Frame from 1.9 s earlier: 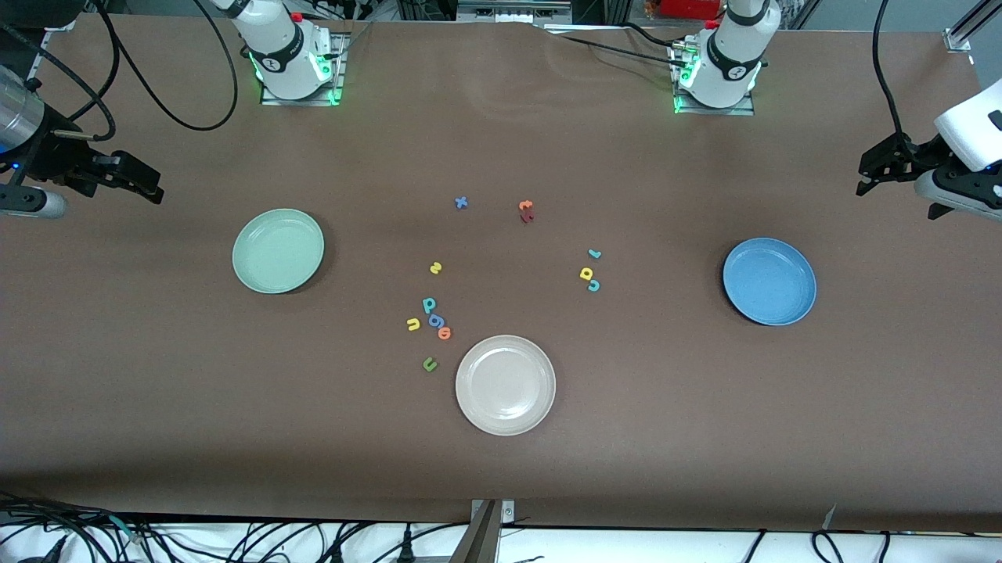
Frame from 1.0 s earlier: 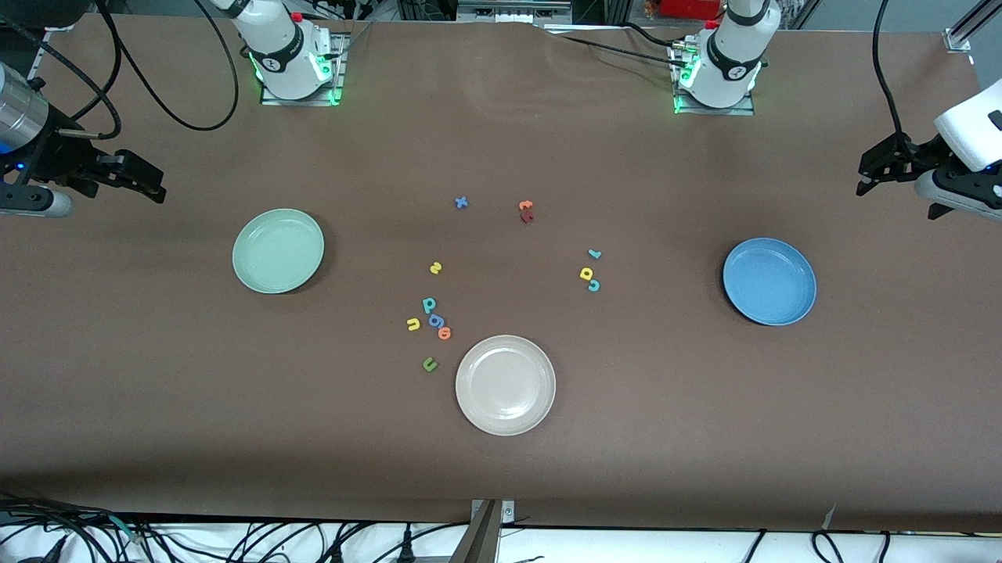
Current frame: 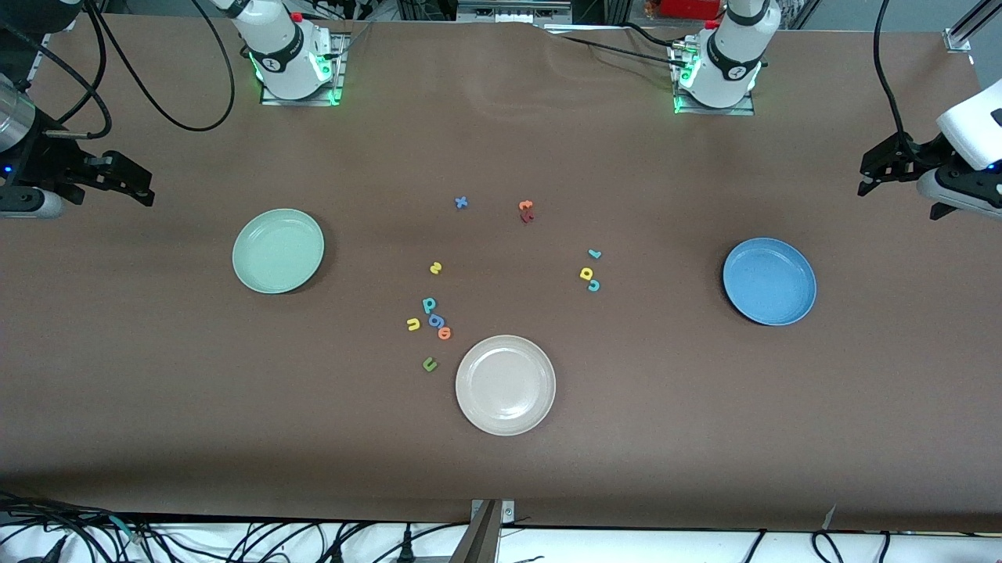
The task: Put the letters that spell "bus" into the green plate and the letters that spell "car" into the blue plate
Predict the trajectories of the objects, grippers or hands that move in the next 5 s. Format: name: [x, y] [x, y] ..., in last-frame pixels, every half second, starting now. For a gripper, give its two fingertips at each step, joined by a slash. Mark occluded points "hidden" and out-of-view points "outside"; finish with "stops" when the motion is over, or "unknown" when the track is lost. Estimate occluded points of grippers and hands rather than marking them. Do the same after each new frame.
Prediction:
robot's right gripper: [85, 199]/[149, 201] [86, 197]/[150, 199] [92, 194]/[154, 197] [83, 193]/[144, 198] [86, 193]/[147, 198] [89, 193]/[150, 197] [91, 192]/[151, 197] [94, 189]/[154, 193] [94, 189]/[154, 193] [100, 186]/[160, 190] [142, 192]/[200, 195]

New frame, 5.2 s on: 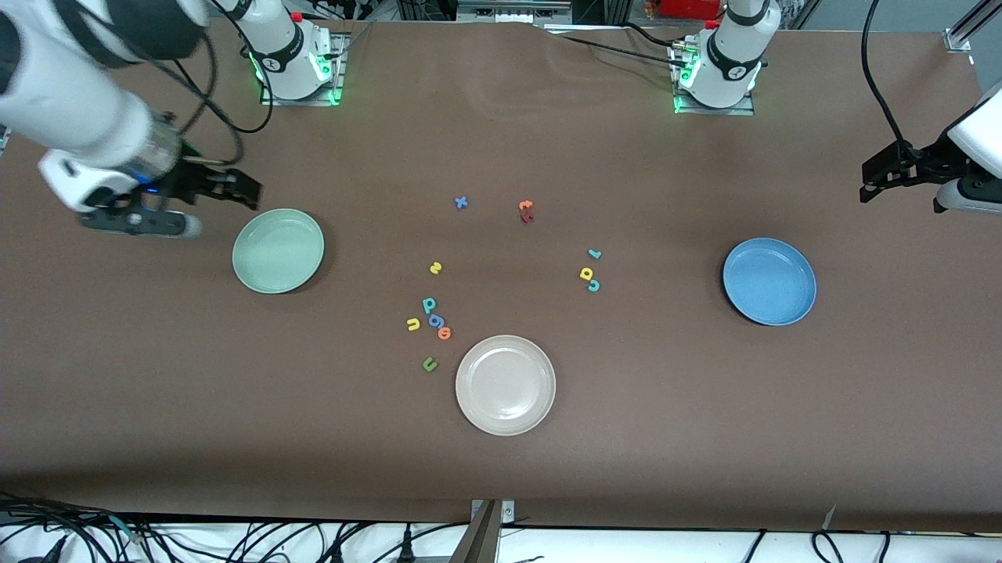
robot's left gripper: [864, 196]/[933, 205] [863, 196]/[930, 205] [859, 198]/[925, 207] [836, 222]/[898, 231] [784, 236]/[840, 248] [720, 256]/[768, 266] [640, 261]/[685, 261] [601, 255]/[635, 227] [601, 256]/[628, 222] [588, 256]/[612, 223] [588, 265]/[608, 233]
robot's right gripper: [195, 199]/[252, 205] [331, 228]/[381, 235] [377, 271]/[419, 278] [404, 295]/[432, 296] [412, 303]/[438, 303] [419, 302]/[434, 302] [394, 301]/[407, 300] [286, 283]/[300, 283] [273, 259]/[289, 260] [272, 270]/[313, 271] [347, 296]/[385, 292]

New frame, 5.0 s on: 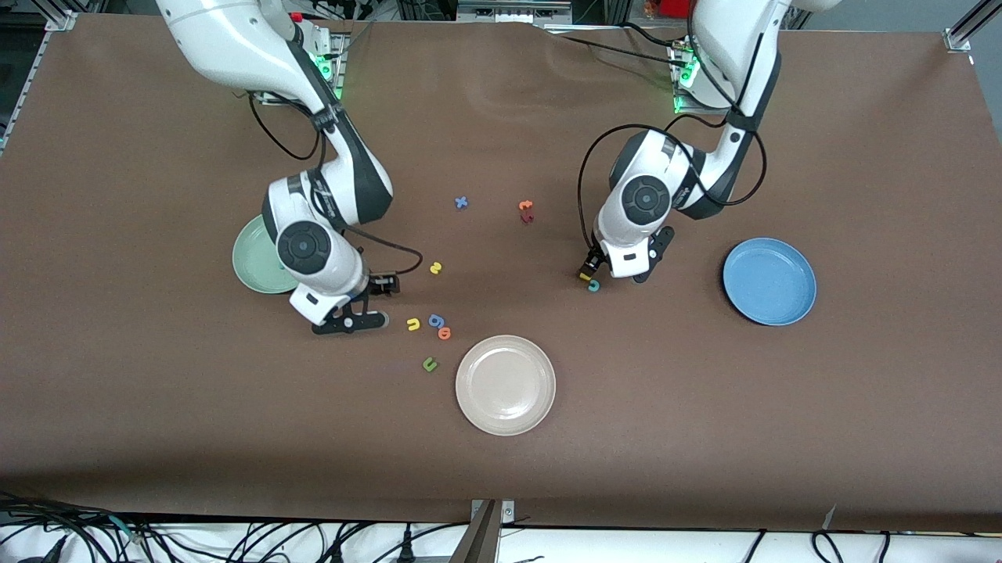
robot's left gripper: [588, 265]/[608, 234] [582, 258]/[598, 232] [588, 253]/[597, 239] [587, 254]/[597, 240] [588, 255]/[598, 241] [591, 258]/[602, 244] [591, 259]/[601, 245] [588, 261]/[598, 248] [589, 259]/[599, 246] [591, 257]/[596, 249] [599, 259]/[602, 256]
robot's right gripper: [348, 297]/[386, 293] [375, 327]/[400, 326] [388, 331]/[412, 330] [396, 331]/[420, 331] [397, 330]/[421, 332] [398, 317]/[416, 331] [393, 320]/[404, 341] [414, 316]/[423, 337] [420, 321]/[424, 331] [408, 323]/[413, 333] [339, 313]/[348, 321]

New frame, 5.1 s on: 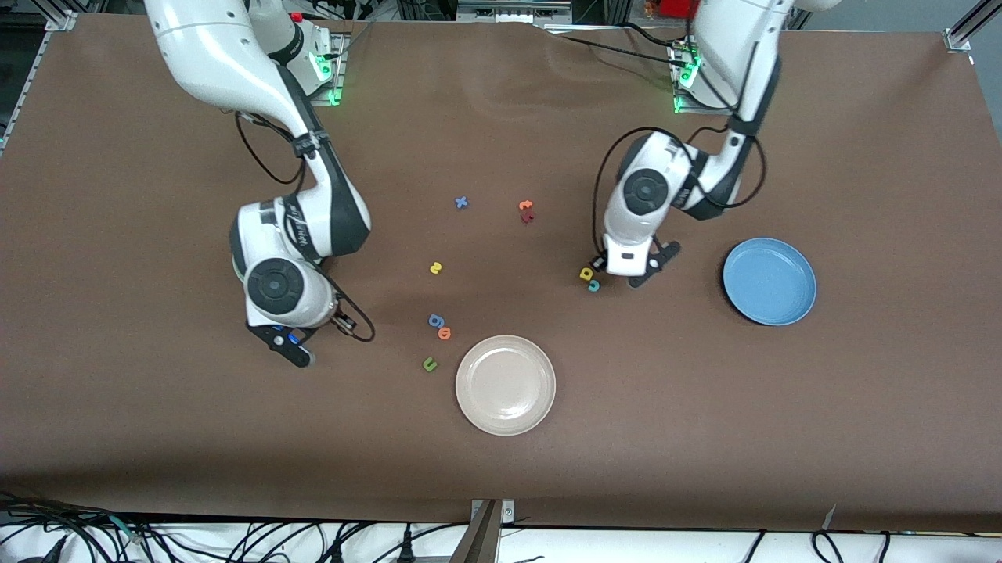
yellow letter s: [435, 267] [435, 267] [435, 267] [435, 267] [435, 267] [435, 267] [435, 267] [435, 267] hidden [302, 260] [302, 260]
robot's left gripper: [610, 262]/[613, 259] [711, 283]/[716, 282] [769, 284]/[774, 284] [754, 283]/[779, 285] [702, 283]/[733, 285] [625, 270]/[655, 262] [594, 274]/[612, 254] [570, 273]/[584, 252] [576, 275]/[591, 256] [580, 279]/[595, 260] [581, 281]/[596, 262]
robot's right gripper: [326, 308]/[336, 315] [278, 246]/[288, 252] [273, 238]/[296, 251] [318, 228]/[353, 251] [397, 241]/[419, 254] [425, 259]/[445, 270] [421, 264]/[441, 273] [426, 267]/[437, 272] [411, 274]/[420, 277] [305, 267]/[315, 269] [282, 254]/[299, 258]

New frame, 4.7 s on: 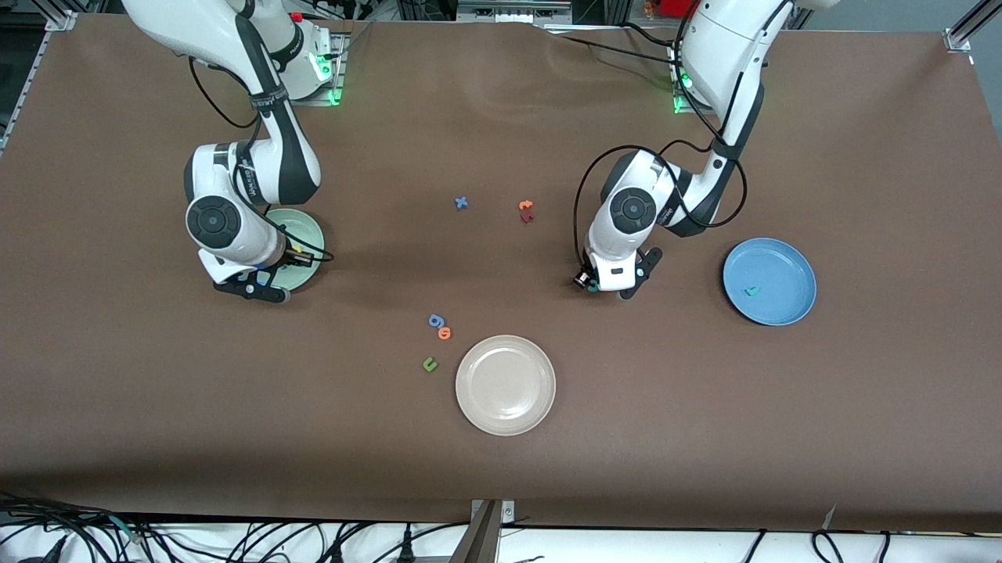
robot's left gripper: [582, 281]/[596, 262] [580, 280]/[594, 262] [580, 279]/[593, 262] [581, 275]/[588, 267] [592, 275]/[600, 268] [666, 288]/[677, 284] [738, 295]/[751, 296] [745, 286]/[762, 289] [726, 283]/[762, 290] [654, 273]/[690, 279] [606, 271]/[641, 279]
robot's right gripper: [285, 259]/[295, 262] [274, 254]/[304, 261] [236, 251]/[285, 260] [168, 222]/[226, 229] [102, 200]/[163, 207] [77, 181]/[139, 188] [93, 184]/[154, 190] stops

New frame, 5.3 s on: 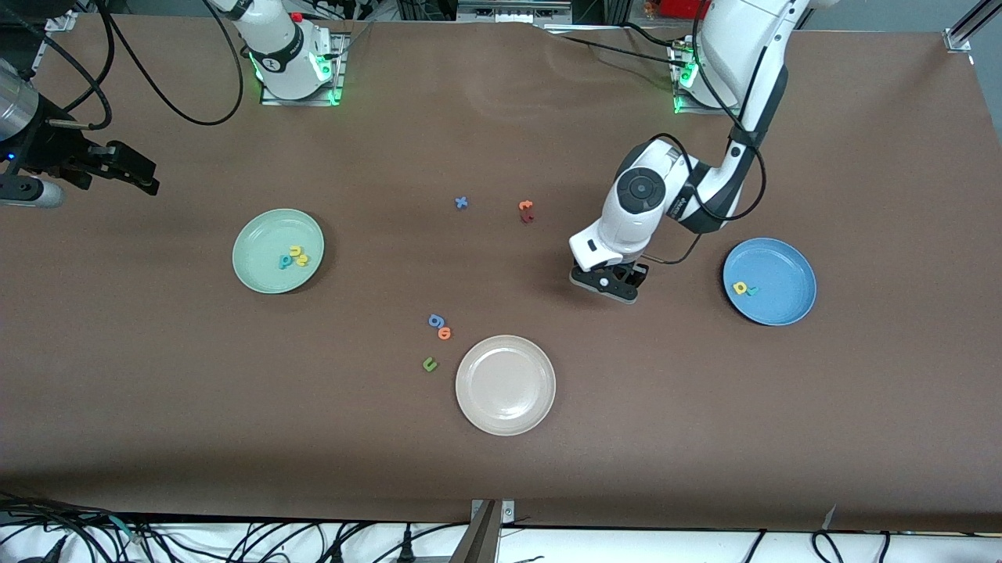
robot's left gripper: [589, 273]/[620, 285] [586, 277]/[613, 288] [586, 279]/[609, 288] [591, 281]/[604, 287] [594, 285]/[603, 288] [636, 302]/[646, 306] [735, 299]/[745, 303] [764, 276]/[773, 281] [770, 266]/[791, 277] [773, 275]/[813, 295] [781, 269]/[830, 288]

